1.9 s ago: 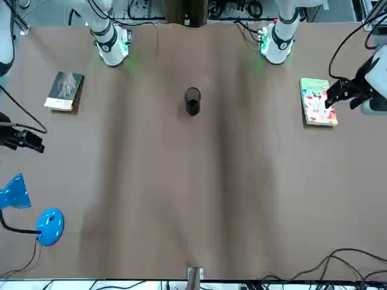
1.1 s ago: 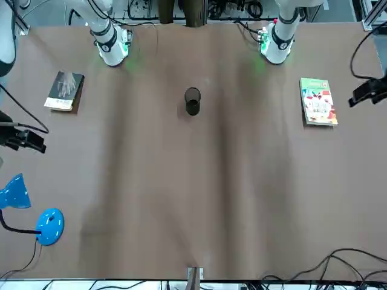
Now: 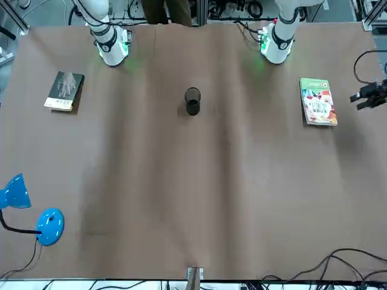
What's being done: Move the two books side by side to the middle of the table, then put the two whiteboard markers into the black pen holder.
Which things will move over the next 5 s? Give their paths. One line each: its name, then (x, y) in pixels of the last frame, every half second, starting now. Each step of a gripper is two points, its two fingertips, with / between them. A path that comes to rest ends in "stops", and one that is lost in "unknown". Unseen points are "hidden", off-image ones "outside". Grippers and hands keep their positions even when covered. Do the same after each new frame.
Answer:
green colorful book: (319, 101) (319, 101) (319, 101) (319, 102) (320, 102) (319, 107) (318, 113) (305, 128) (279, 145) (238, 155) (215, 157)
dark book with hand cover: (64, 91) (64, 91) (64, 91) (64, 91) (64, 91) (64, 91) (64, 91) (64, 92) (58, 84) (44, 72) (29, 49)
left gripper: outside (6, 115)/(7, 105) (29, 119)/(28, 109) (41, 119)/(37, 109) (44, 116)/(40, 105) (47, 113)/(44, 103) (50, 109)/(49, 102) (50, 108)/(50, 104) (42, 99)/(42, 95) (27, 90)/(27, 85) outside
right gripper: (350, 98)/(357, 108) (342, 108)/(347, 117) (336, 111)/(340, 120) (332, 114)/(336, 122) (331, 117)/(335, 122) (332, 122)/(335, 126) (333, 129)/(335, 133) (321, 148)/(323, 153) (293, 168)/(295, 173) (250, 179)/(252, 183) (224, 179)/(225, 182)

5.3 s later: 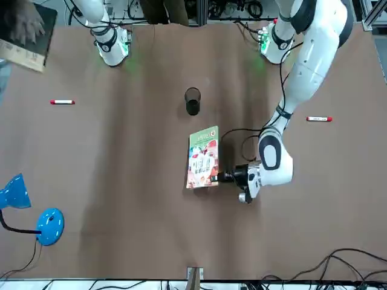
dark book with hand cover: (21, 33) (67, 86) (123, 129) (153, 147) (166, 159) (172, 164) (172, 167) stops
red-capped whiteboard marker: (319, 119) (319, 119) (319, 119) (319, 119) (319, 119) (319, 119) (319, 119) (319, 119) (320, 121) (321, 126) (316, 132)
left gripper: outside (44, 111)/(44, 106) (106, 151)/(106, 148) (141, 169)/(141, 166) (155, 176)/(155, 173) (160, 181)/(161, 178) (152, 186)/(151, 182) (119, 176)/(119, 171) (77, 137)/(77, 132) (46, 109)/(45, 103) (48, 112)/(45, 108)
right gripper: (211, 178)/(212, 181) (209, 179)/(212, 183) (228, 177)/(230, 182) (272, 158)/(273, 161) (302, 128)/(304, 135) (323, 107)/(330, 128) (321, 109)/(327, 128) (323, 112)/(328, 127) (323, 118)/(326, 127) (324, 123)/(326, 128) (321, 129)/(323, 135)

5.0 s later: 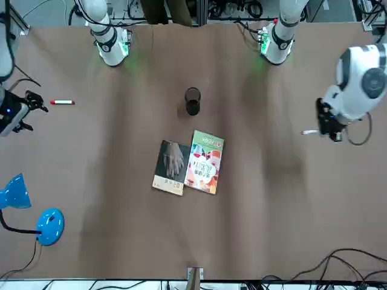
red-capped whiteboard marker: (316, 132) (276, 117) (245, 101) (224, 90) (212, 89) (206, 85) (202, 89) (197, 97) (195, 100) stops
red-capped whiteboard marker: (62, 102) (62, 102) (62, 102) (62, 102) (62, 102) (62, 102) (62, 102) (62, 105) (47, 108) (39, 108) (69, 103)
left gripper: (48, 112)/(45, 108) (50, 105)/(48, 101) (55, 105)/(53, 99) (57, 111)/(57, 99) (54, 114)/(58, 95) (52, 108)/(57, 93) (54, 106)/(58, 98) (56, 109)/(58, 103) (41, 113)/(41, 107) (31, 114)/(31, 107) (59, 107)/(59, 99)
right gripper: (321, 129)/(323, 135) (283, 113)/(285, 120) (250, 95)/(253, 102) (227, 82)/(231, 90) (215, 80)/(219, 87) (209, 77)/(212, 84) (205, 81)/(208, 88) (207, 81)/(207, 91) (230, 96)/(228, 105) (282, 118)/(278, 124) (331, 124)/(329, 131)

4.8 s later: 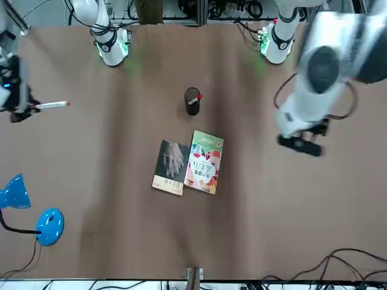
red-capped whiteboard marker: (48, 106) (99, 99) (126, 98) (127, 101) (122, 104) (122, 103) (127, 110) (142, 106) (160, 98) (173, 91) (181, 86)
left gripper: (40, 111)/(40, 103) (88, 101)/(88, 94) (114, 98)/(116, 90) (115, 100)/(118, 92) (110, 103)/(113, 95) (109, 101)/(112, 94) (114, 110)/(118, 102) (131, 104)/(135, 97) (151, 94)/(156, 89) (166, 86)/(171, 82) (176, 82)/(180, 78)
right gripper: (325, 124)/(322, 132) (339, 124)/(340, 130) (347, 112)/(348, 119) (347, 115)/(349, 122) (346, 121)/(347, 129) (346, 123)/(348, 130) stops

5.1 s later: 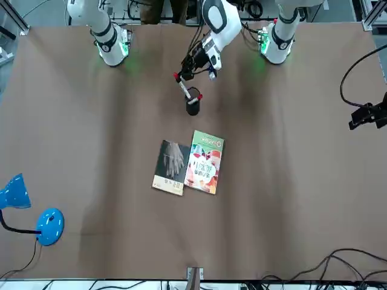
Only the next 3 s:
red-capped whiteboard marker: (182, 86) (184, 85) (187, 88) (191, 100) stops
left gripper: (178, 82)/(181, 78) (180, 80)/(184, 76) (181, 82)/(185, 78) (183, 84)/(186, 80) (157, 98)/(159, 94) (121, 111)/(119, 104) (77, 146)/(79, 139)

